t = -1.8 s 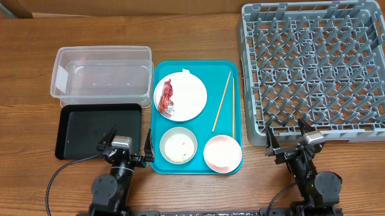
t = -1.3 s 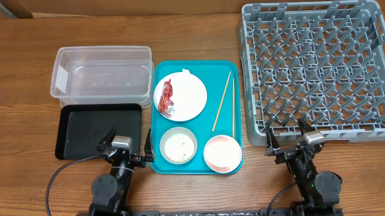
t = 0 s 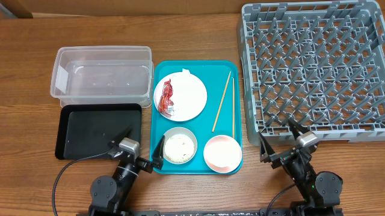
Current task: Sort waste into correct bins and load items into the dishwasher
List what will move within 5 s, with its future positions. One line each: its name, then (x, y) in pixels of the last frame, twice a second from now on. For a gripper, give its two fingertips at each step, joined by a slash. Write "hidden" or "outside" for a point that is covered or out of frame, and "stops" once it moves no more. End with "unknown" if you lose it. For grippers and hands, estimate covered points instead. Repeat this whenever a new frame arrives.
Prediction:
white cup: (223, 154) (223, 154) (223, 154) (223, 154) (222, 138) (220, 120) (218, 107) (242, 106) (265, 105) (274, 108) (273, 114)
robot's left gripper: (134, 125)/(163, 136) (138, 122)/(168, 142) (163, 101)/(187, 111) (204, 141)/(221, 149) (210, 148)/(211, 148) (209, 102)/(209, 102) (212, 106)/(212, 107) (215, 108)/(215, 109) (204, 104)/(214, 109) (191, 108)/(209, 112) (188, 119)/(210, 125)
robot's right gripper: (258, 133)/(287, 119) (263, 138)/(292, 121) (267, 111)/(297, 110) (262, 109)/(291, 108) (262, 109)/(291, 109) (247, 105)/(265, 96) (214, 125)/(222, 105) (216, 120)/(224, 100) (241, 114)/(256, 103) (272, 120)/(292, 126) (264, 101)/(293, 110)

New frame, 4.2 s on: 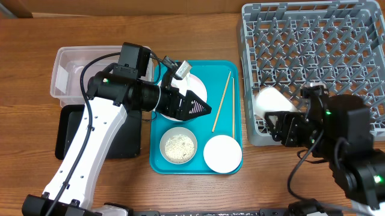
white cup: (275, 104) (274, 110) (273, 116) (271, 122) stops
grey bowl: (178, 145) (178, 145) (178, 145) (178, 145) (172, 142) (137, 128) (122, 121) (120, 116) (124, 114) (135, 117) (159, 129)
white rice: (179, 148) (179, 148) (179, 148) (179, 148) (172, 145) (134, 133) (115, 136) (114, 137) (112, 138) (112, 135) (112, 134)
robot's left gripper: (194, 106)/(210, 110) (189, 110)/(208, 114) (182, 126)/(207, 131) (188, 143)/(196, 143) (188, 144)/(188, 144) (150, 120)/(150, 120) (120, 111)/(120, 111) (115, 103)/(115, 103) (116, 106)/(116, 106) (124, 109)/(124, 109) (174, 132)/(174, 132)
robot's right gripper: (267, 116)/(287, 116) (265, 117)/(291, 125) (265, 90)/(294, 98) (265, 96)/(295, 103) stops

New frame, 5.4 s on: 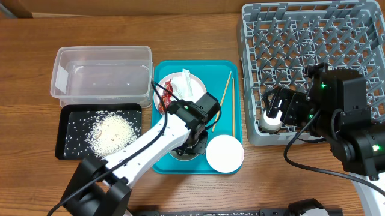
crumpled white napkin: (183, 86) hidden hidden hidden hidden (125, 79) hidden hidden hidden hidden hidden
red wrapper: (166, 98) (166, 98) (166, 98) (166, 98) (166, 98) (163, 97) (150, 89) (137, 82) hidden hidden hidden
robot's left gripper: (188, 149)/(189, 150) (169, 95)/(193, 94) (183, 102)/(189, 102) (162, 76)/(162, 76) (140, 80)/(164, 77) (157, 103)/(175, 104) (162, 98)/(162, 98) (113, 80)/(133, 75) (129, 81)/(165, 82) (138, 89)/(177, 96) (131, 66)/(169, 75)

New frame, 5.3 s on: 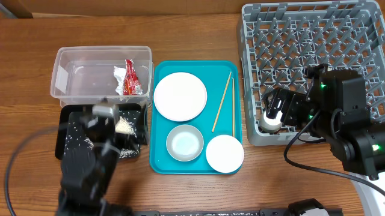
pink bowl: (225, 154) (225, 154) (225, 154) (225, 154) (225, 151) (228, 130) (244, 104) (329, 50) (328, 60) (313, 67) (300, 76)
robot's left gripper: (108, 98)/(146, 104) (118, 121)/(151, 128) (125, 125)/(156, 132) stops
robot's right gripper: (265, 98)/(297, 105) (265, 98)/(297, 105) (265, 98)/(297, 105) (259, 90)/(289, 96) (229, 153)/(249, 154) (240, 160)/(241, 160) (262, 102)/(263, 102) (353, 75)/(353, 75) (339, 76)/(339, 77) (321, 80)/(321, 80) (284, 86)/(302, 86)

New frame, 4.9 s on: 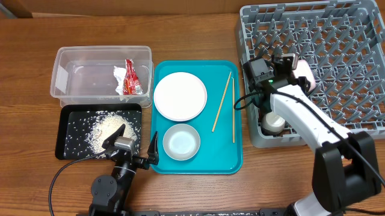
pink bowl: (301, 76) (294, 78) hidden hidden (294, 78) (294, 78) (294, 78) (294, 78) (294, 78) (291, 81) (289, 84)
grey bowl: (181, 142) (181, 142) (231, 104) (282, 67) (349, 44) (353, 59) (343, 64) (342, 64) (340, 64) hidden hidden
robot's right gripper: (291, 87)/(308, 87) (204, 110)/(220, 106) (200, 142)/(201, 142) (248, 88)/(248, 88) (357, 64)/(358, 64) (357, 80)/(357, 80) (351, 78)/(351, 78) (346, 79)/(346, 79) (349, 76)/(349, 76) (346, 81)/(346, 81) (317, 81)/(329, 83)

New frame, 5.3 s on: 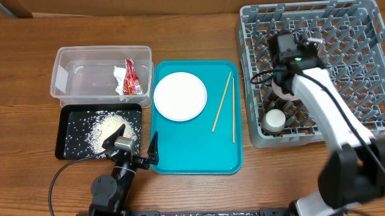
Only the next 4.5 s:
white plate: (180, 97) (180, 97) (180, 97) (180, 97) (180, 97) (180, 97) (180, 99) (189, 98) (238, 63) (286, 29)
robot's right gripper: (302, 73)/(321, 77) (227, 90)/(260, 89) (228, 96)/(261, 92) (254, 98)/(291, 89) (256, 97)/(294, 89) (199, 95)/(228, 88) (199, 94)/(213, 95) (210, 103)/(210, 103) (294, 35)/(294, 35) (336, 28)/(336, 28)

